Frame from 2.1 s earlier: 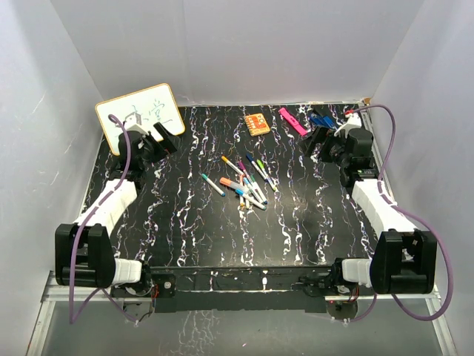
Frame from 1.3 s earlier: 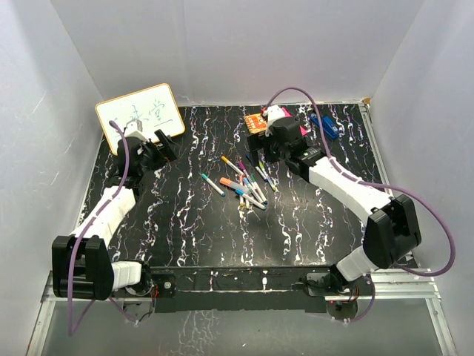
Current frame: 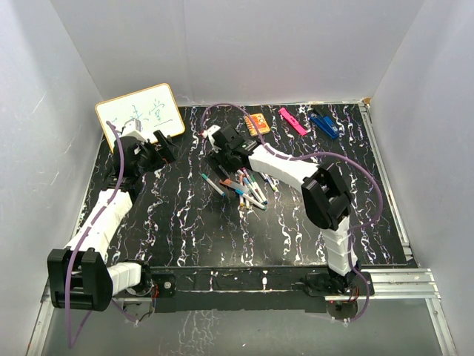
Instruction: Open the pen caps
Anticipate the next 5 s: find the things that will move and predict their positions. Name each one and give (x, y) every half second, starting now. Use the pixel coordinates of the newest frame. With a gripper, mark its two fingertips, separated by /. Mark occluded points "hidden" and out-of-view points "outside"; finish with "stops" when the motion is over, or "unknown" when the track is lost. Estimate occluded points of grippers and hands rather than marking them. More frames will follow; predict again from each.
orange highlighter cap: (225, 182) (225, 182) (225, 182) hidden hidden hidden (219, 148) (219, 148) (219, 150) (219, 151) hidden
gray highlighter with orange tip: (236, 186) (236, 186) (236, 186) (236, 186) (235, 182) (233, 173) (231, 165) stops
robot's left gripper: (157, 157)/(178, 148) (156, 157)/(177, 148) (155, 158)/(177, 148) (156, 158)/(177, 149) (156, 158)/(177, 148) (172, 153)/(186, 140) (195, 146)/(201, 133) (217, 148)/(222, 138) (219, 147)/(223, 141) stops
robot's right gripper: (221, 175)/(237, 162) (226, 184)/(236, 174) (226, 186)/(235, 177) (228, 188)/(235, 180) (230, 185)/(234, 181) (227, 165)/(231, 160) (223, 151)/(228, 148) (219, 155)/(225, 152) (218, 157)/(223, 154) (217, 157)/(222, 154) (213, 158)/(227, 150)

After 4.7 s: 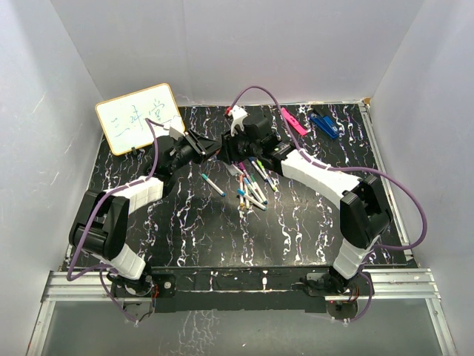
orange highlighter cap: (219, 152) hidden hidden (220, 149) (221, 151) (210, 140) (202, 136) (197, 148) (190, 158) (188, 161) (196, 156)
gray highlighter with orange tip: (227, 164) (230, 162) (230, 161) (229, 160) (228, 160) (238, 167) (265, 161) hidden hidden hidden hidden
robot's left gripper: (222, 145)/(224, 143) (223, 146)/(224, 144) (224, 142)/(225, 140) (224, 142)/(225, 140) (224, 142)/(225, 140) (226, 136)/(228, 134) (203, 130)/(204, 127) (189, 151)/(192, 149) (189, 160)/(192, 158) (183, 162)/(186, 160) (192, 154)/(195, 152)
robot's right gripper: (218, 156)/(223, 153) (212, 159)/(228, 150) (220, 161)/(230, 156) (222, 161)/(228, 157) (221, 163)/(226, 160) (234, 169)/(240, 167) (257, 172)/(263, 170) (272, 155)/(278, 154) (283, 154)/(289, 154) (287, 158)/(293, 158) (286, 161)/(292, 160)

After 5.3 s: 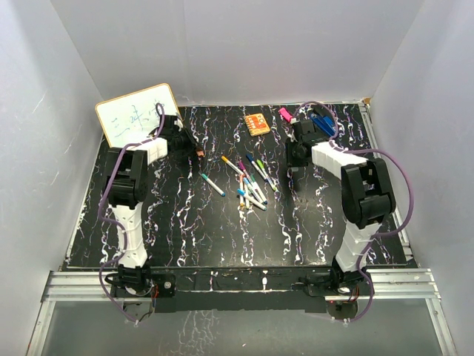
orange highlighter cap: (200, 153) (210, 150) stops
white pen with lime green tip: (268, 178) (268, 178) (268, 178) (268, 178) (268, 178) (268, 178) (268, 178) (269, 178) (269, 178) (268, 171) (267, 163)
robot's left gripper: (200, 152)/(203, 150) (199, 153)/(206, 147) (188, 139)/(199, 131) (190, 147)/(202, 137) (194, 146)/(204, 136) (195, 147)/(204, 138) stops
robot's right gripper: (287, 165)/(294, 165) (291, 164)/(297, 164) (288, 162)/(302, 163) (286, 162)/(302, 163) (273, 151)/(290, 149) (262, 165)/(275, 161) (266, 176)/(279, 173) (268, 180)/(280, 177) (268, 185)/(278, 181) (269, 184)/(274, 183) (271, 183)/(273, 183)

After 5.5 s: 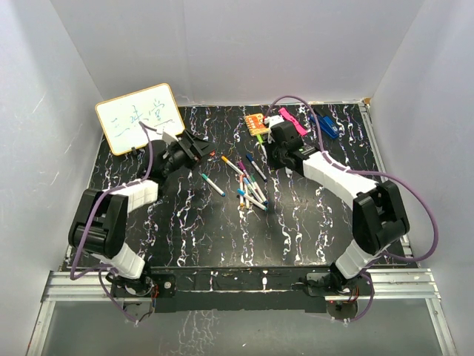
lime green pen cap: (259, 138) (243, 145) (235, 153) (235, 152) hidden hidden hidden hidden (230, 134) (207, 125) hidden
white pen with lime green tip: (265, 154) (251, 160) (243, 167) (243, 166) (243, 165) hidden hidden hidden (254, 169) (272, 173) (293, 156)
robot's left gripper: (210, 155)/(219, 145) (232, 151)/(242, 141) (236, 152)/(244, 144) (239, 148)/(241, 146) (241, 147)/(242, 146) (244, 150)/(245, 149) (242, 149)/(243, 148) (245, 146)/(247, 145) (221, 120)/(223, 119) (208, 126)/(209, 125) (195, 149)/(198, 148)
robot's right gripper: (268, 163)/(271, 162) (252, 169)/(255, 168) (244, 172)/(247, 171) (244, 172)/(246, 171) (237, 171)/(252, 165) (235, 167)/(245, 162) (238, 165)/(241, 164) (242, 162)/(244, 161) (252, 179)/(255, 178) (266, 168)/(269, 167) (291, 151)/(294, 151)

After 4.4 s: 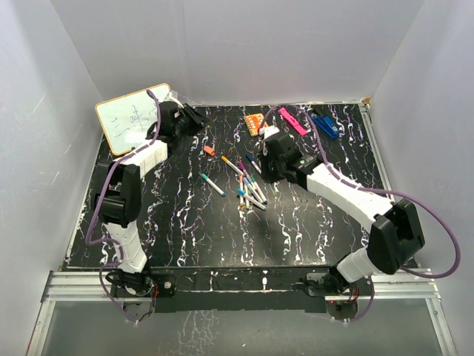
lime green pen cap: (207, 125) hidden (195, 164) (197, 160) (205, 155) stops
white pen with lime green tip: (270, 176) (290, 157) (307, 151) (306, 158) (303, 163) (302, 164) (299, 166) hidden (299, 166) stops
robot's left gripper: (208, 121)/(210, 120) (196, 145)/(198, 144) (197, 163)/(199, 161) (199, 159)/(201, 158) (198, 159)/(204, 153) (183, 147)/(198, 135) (186, 153)/(199, 141) (187, 157)/(199, 144) stops
robot's right gripper: (263, 176)/(266, 175) (288, 152)/(290, 152) (307, 146)/(310, 146) (305, 155)/(308, 155) (301, 161)/(304, 162) (298, 160)/(303, 161) (296, 159)/(306, 160) (242, 160)/(259, 153) (238, 189)/(251, 181) (245, 197)/(254, 191) (247, 202)/(255, 195)

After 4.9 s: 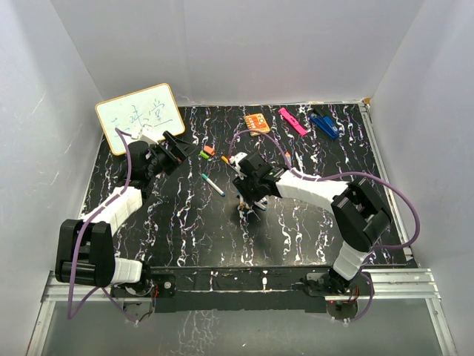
white pen with light blue cap: (251, 200) (251, 200) (251, 200) (250, 200) (247, 184) (243, 179) (240, 178) (240, 176) (240, 176) hidden hidden
robot's left gripper: (184, 159)/(196, 146) (184, 159)/(196, 146) (184, 159)/(197, 146) (184, 159)/(197, 146) (192, 158)/(202, 146) (217, 166)/(226, 156) (229, 165)/(235, 158) (233, 164)/(238, 159) (234, 163)/(237, 161) (235, 163)/(236, 162) (238, 165)/(239, 164)
robot's right gripper: (247, 201)/(255, 195) (249, 205)/(256, 199) (250, 205)/(255, 200) (251, 203)/(254, 201) (247, 189)/(250, 187) (239, 182)/(242, 180) (238, 182)/(241, 180) (236, 179)/(239, 177) (236, 179)/(239, 177) (234, 180)/(240, 176) (231, 180)/(239, 175)

